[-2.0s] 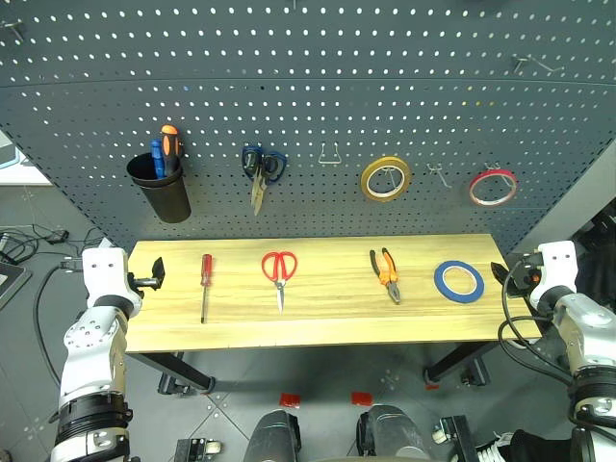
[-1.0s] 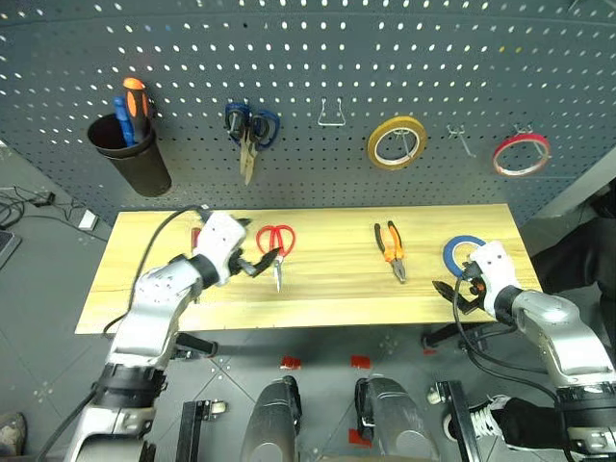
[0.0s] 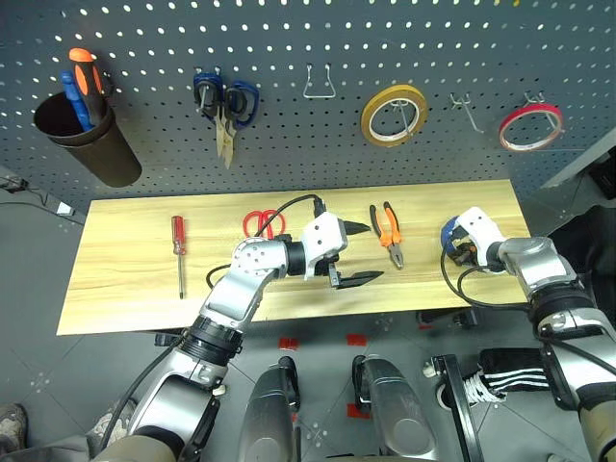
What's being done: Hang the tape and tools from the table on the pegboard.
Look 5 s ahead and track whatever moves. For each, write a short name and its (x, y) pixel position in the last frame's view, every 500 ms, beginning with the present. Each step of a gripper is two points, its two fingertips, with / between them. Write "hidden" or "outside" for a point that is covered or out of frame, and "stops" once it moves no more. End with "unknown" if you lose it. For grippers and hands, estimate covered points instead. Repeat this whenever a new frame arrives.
blue tape roll: (468, 240) (475, 206) (470, 140) (453, 128) (447, 127) (442, 125) (448, 125) (449, 126) (456, 124) (460, 127) (464, 130)
orange and black pliers: (389, 234) (389, 233) (384, 231) (382, 232) (380, 232) (379, 232) (378, 232) (364, 179) (337, 89) (324, 70) (311, 52)
left gripper: (384, 272)/(371, 228) (382, 226)/(356, 188) (371, 200)/(338, 163) (345, 211)/(315, 174) (311, 234)/(288, 198) (292, 241)/(273, 207) (286, 247)/(268, 212) (275, 234)/(244, 205) (265, 212)/(223, 189) (281, 194)/(238, 173) (296, 176)/(252, 157)
right gripper: (448, 250)/(458, 236) (445, 230)/(455, 221) (428, 185)/(447, 168) (409, 190)/(443, 164) (385, 219)/(421, 197) (370, 233)/(399, 223) (372, 241)/(385, 237) (356, 200)/(368, 195) (327, 128)/(342, 122) (316, 111)/(330, 105) (304, 94)/(319, 89)

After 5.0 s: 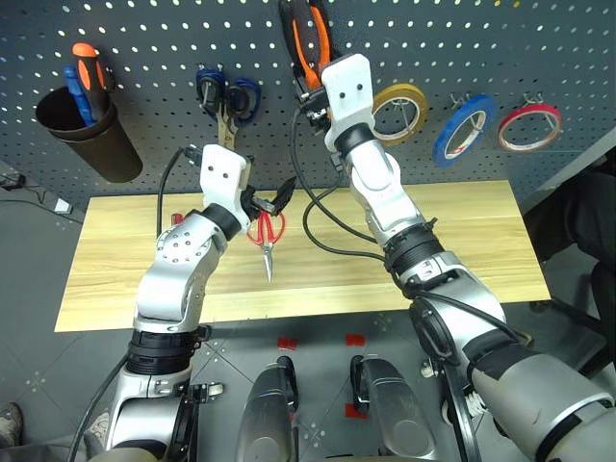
orange and black pliers: (311, 52) (319, 57) (325, 63) (328, 63) (330, 64) (325, 64) (325, 64) (318, 63) stops
left gripper: (296, 176)/(252, 157) (287, 207)/(248, 195) (276, 242)/(241, 238) (276, 248)/(252, 245) (271, 250)/(262, 249) (267, 252)/(259, 250) (264, 252)/(255, 248) (275, 254)/(245, 241) (273, 279)/(250, 252) (262, 269)/(251, 258) (250, 250)/(245, 245)
right gripper: (304, 94)/(319, 89) (308, 139)/(335, 127) (312, 195)/(352, 176) (299, 250)/(329, 221) (299, 270)/(324, 239) (304, 265)/(329, 233) (309, 265)/(334, 230) (303, 267)/(330, 234) (300, 273)/(326, 240) (303, 275)/(329, 241) (306, 259)/(334, 222)

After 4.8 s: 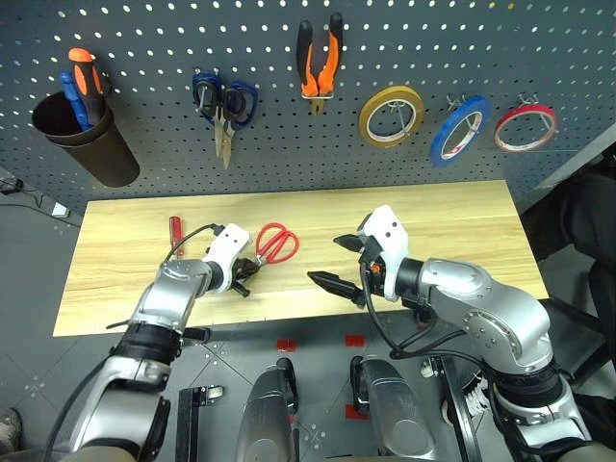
blue tape roll: (460, 130) (458, 130) (456, 130) (458, 130) (454, 129) (459, 128) (459, 122) (458, 124) (457, 133) (447, 145) (442, 150)
orange and black pliers: (319, 64) (320, 64) (319, 64) (317, 64) (315, 63) (322, 61) (316, 52) (317, 53) (323, 62) (321, 82) (323, 88)
red-handled scissors: (267, 252) (245, 209) (227, 165) (220, 136) (216, 130) (221, 120) (211, 118) (212, 118) (219, 121) (227, 131) (232, 135)
red-handled screwdriver: (176, 252) (177, 252) (176, 253) (175, 253) (174, 254) (177, 250) (174, 250) (185, 225) (206, 186) (59, 45) (66, 52)
left gripper: (259, 266)/(254, 260) (237, 227)/(231, 223) (220, 188)/(213, 185) (219, 166)/(208, 163) (224, 214)/(195, 209) (187, 246)/(144, 243) (184, 243)/(159, 241) (195, 221)/(178, 216) (216, 188)/(200, 176) (64, 13)/(45, 7) (74, 39)/(48, 35)
right gripper: (307, 273)/(333, 241) (305, 238)/(336, 193) (304, 213)/(338, 161) (302, 196)/(338, 145) (302, 204)/(338, 164) (268, 231)/(304, 201) (256, 228)/(294, 196) (250, 223)/(286, 184) (248, 216)/(281, 167) (249, 194)/(282, 145) (242, 188)/(277, 140)

